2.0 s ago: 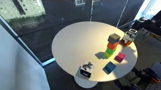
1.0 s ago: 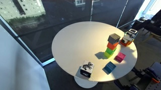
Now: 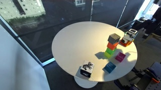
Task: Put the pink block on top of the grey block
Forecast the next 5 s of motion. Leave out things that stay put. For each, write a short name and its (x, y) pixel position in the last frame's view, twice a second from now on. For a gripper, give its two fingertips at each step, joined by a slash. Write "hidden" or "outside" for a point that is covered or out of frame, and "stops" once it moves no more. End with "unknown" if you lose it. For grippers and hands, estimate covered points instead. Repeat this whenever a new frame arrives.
gripper: (150, 34)/(144, 38) (146, 41)/(142, 46) (141, 44)/(136, 49) (140, 44)/(134, 49) (140, 44)/(134, 50) (136, 46)/(131, 51) (132, 49)/(127, 54) (130, 51)/(125, 57) (128, 52)/(122, 57) (125, 54)/(121, 59) (124, 55)/(121, 58)

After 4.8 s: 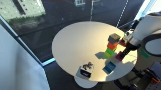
pink block: (121, 56) (123, 55) (126, 51) (129, 48) (131, 43) (131, 39) (129, 35) (126, 31) (123, 30) (120, 29) (117, 30)
gripper: (124, 55)/(120, 58) (126, 54)/(123, 57) (130, 51)/(127, 54) (133, 46)/(130, 50) (137, 43)/(133, 46) (137, 37)/(133, 40) (135, 33)/(131, 35) (132, 30)/(127, 33) (129, 29)/(123, 31) (125, 28)/(119, 30) (122, 29)/(116, 31)

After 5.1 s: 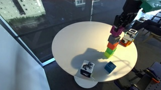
pink block: (117, 31) (118, 31) (119, 32) (118, 32) stops
gripper: (122, 30)/(116, 31) (123, 30)/(117, 32) (124, 30)/(118, 32) (123, 31)/(118, 33) (123, 32)/(117, 34) (126, 30)/(116, 34) (126, 29)/(116, 32) (132, 28)/(123, 33) (140, 31)/(131, 36) (150, 33)/(142, 37) outside/(153, 33)

